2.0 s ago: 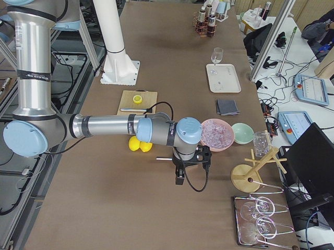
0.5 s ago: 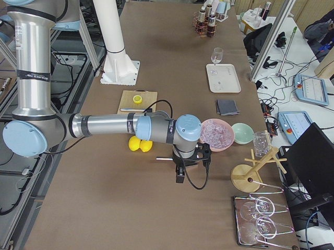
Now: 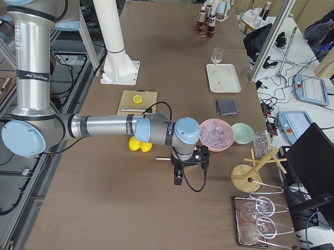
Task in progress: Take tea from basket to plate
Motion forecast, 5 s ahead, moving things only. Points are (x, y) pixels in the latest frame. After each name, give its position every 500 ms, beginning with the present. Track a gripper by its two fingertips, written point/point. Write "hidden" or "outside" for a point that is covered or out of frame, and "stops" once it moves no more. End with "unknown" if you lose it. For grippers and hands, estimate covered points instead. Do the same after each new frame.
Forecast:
robot's left gripper: outside outside outside outside outside outside outside outside stops
robot's right gripper: (177, 162)/(177, 181) (177, 164)/(177, 183) (178, 166)/(178, 185) (179, 165)/(179, 184) (181, 160)/(181, 179) stops

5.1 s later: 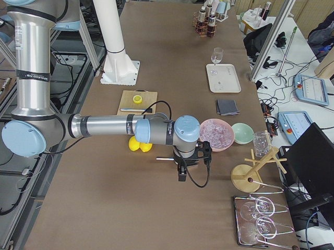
copper wire basket: (205, 24) (204, 21) (202, 18) (201, 16) (194, 12) (192, 11) (191, 15) (187, 23) (184, 29) (180, 34) (177, 42)
tea bottle with white cap: (211, 25) (210, 22) (210, 19) (209, 17) (201, 13) (199, 12) (199, 15) (196, 23) (191, 30) (187, 37) (184, 44)
tea bottle with white cap: (201, 20) (200, 17) (198, 14) (197, 11) (190, 7) (187, 6) (186, 10) (183, 17) (179, 23) (175, 28) (173, 35)
tea bottle with white cap: (208, 16) (207, 13) (206, 10) (205, 7) (198, 3) (196, 3) (196, 5) (194, 12) (191, 17) (188, 23) (186, 30)
robot's left gripper: outside outside outside outside outside outside outside outside (187, 0)/(190, 0) (180, 7)/(183, 7) (177, 16)/(180, 17)
robot's right gripper: (181, 158)/(181, 177) (181, 159)/(181, 178) (180, 159)/(181, 178) (180, 159)/(181, 178) (180, 159)/(181, 178) (180, 159)/(180, 177) (179, 158)/(180, 177) (178, 160)/(178, 179) (175, 162)/(175, 181) (174, 163)/(174, 182) (173, 164)/(173, 183)

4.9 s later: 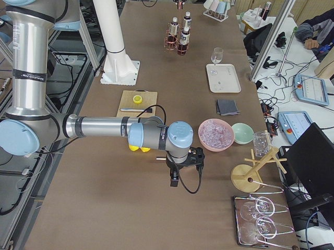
copper wire basket: (177, 39) (178, 50) (182, 53) (185, 55) (182, 58) (179, 61) (177, 64) (178, 65) (180, 67) stops
tea bottle with white cap: (184, 42) (185, 52) (189, 55) (193, 57) (191, 61) (188, 65) (186, 68) (187, 69) (187, 70) stops
tea bottle with white cap: (173, 32) (174, 44) (177, 47) (179, 50) (176, 54) (173, 57) (171, 60) (172, 61) (173, 63) stops
tea bottle with white cap: (186, 27) (187, 39) (189, 42) (191, 44) (188, 48) (185, 52) (183, 55) (184, 56) (185, 57) stops
robot's left gripper: (177, 13)/(180, 14) (180, 20)/(183, 20) (182, 22)/(185, 21) (185, 25)/(188, 25) (183, 33)/(187, 32) (181, 37)/(185, 37) (182, 36)/(185, 36) (182, 36)/(185, 36) (181, 37)/(184, 37) (180, 40)/(183, 40) (180, 41)/(184, 40)
robot's right gripper: (174, 164)/(173, 183) (175, 159)/(175, 178) (176, 136)/(177, 152) (175, 122)/(177, 137) (178, 113)/(179, 128) (177, 114)/(177, 129) (174, 111)/(174, 125) (178, 89)/(178, 103) (182, 73)/(180, 87) (186, 63)/(182, 75) (193, 57)/(186, 67)

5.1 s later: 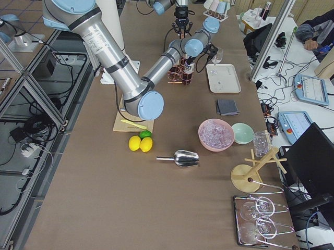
tea bottle with white cap: (188, 71) (188, 71) (188, 71) (188, 71) (187, 71) (187, 69) (186, 67) (185, 64) (186, 61) (191, 59) (196, 60)
robot's right gripper: (195, 55)/(188, 65) (199, 54)/(191, 62) (197, 55)/(189, 63) (193, 58)/(187, 64) (191, 58)/(186, 63) (189, 58)/(186, 61) (185, 56)/(182, 59) (183, 52)/(179, 55) (185, 49)/(182, 52) (190, 44)/(186, 48) (195, 43)/(191, 47)

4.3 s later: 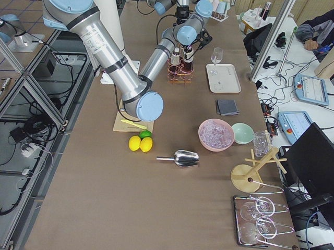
copper wire basket: (181, 69) (182, 68) (183, 67) (186, 64) (190, 54) (191, 45) (190, 36) (193, 32) (196, 27) (199, 23) (204, 23)
tea bottle with white cap: (188, 59) (194, 60) (200, 60) (208, 62) (219, 65) (222, 69) (222, 73) (223, 74) stops
tea bottle with white cap: (174, 64) (176, 63) (177, 62) (180, 59) (184, 49) (185, 39) (184, 30) (188, 26) (191, 22) (195, 18) (199, 18)
tea bottle with white cap: (185, 58) (187, 58) (188, 57) (190, 53) (195, 44) (196, 35) (195, 26) (199, 23) (203, 19) (206, 16) (211, 16)
robot's left gripper: (181, 41)/(185, 40) (183, 39)/(186, 39) (184, 37)/(187, 37) (184, 32)/(188, 32) (190, 21)/(193, 21) (190, 12)/(193, 13) (192, 4)/(195, 4) outside outside outside outside
robot's right gripper: (188, 46)/(184, 49) (193, 43)/(189, 46) (198, 47)/(195, 51) (208, 48)/(207, 53) (217, 53)/(217, 57) (223, 57)/(224, 61) (221, 61)/(222, 65) stops

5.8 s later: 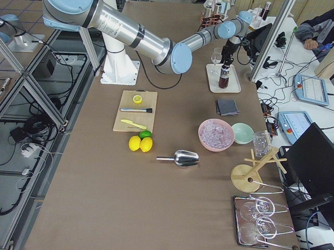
tea bottle with white cap: (207, 17) (208, 18) (209, 19) (209, 21) (209, 23) stops
robot's left gripper: outside outside outside outside (216, 1)/(219, 1) (216, 2)/(219, 1) (217, 2)/(219, 2) (215, 2)/(221, 1) (213, 0)/outside outside outside
robot's right gripper: (221, 64)/(223, 68) (221, 62)/(224, 68) (221, 60)/(224, 66) (217, 63)/(219, 70) (207, 80)/(210, 90) (195, 104)/(197, 117) (179, 135)/(182, 152) (172, 153)/(175, 171) (172, 160)/(175, 178) (173, 166)/(177, 185) (173, 168)/(177, 187)

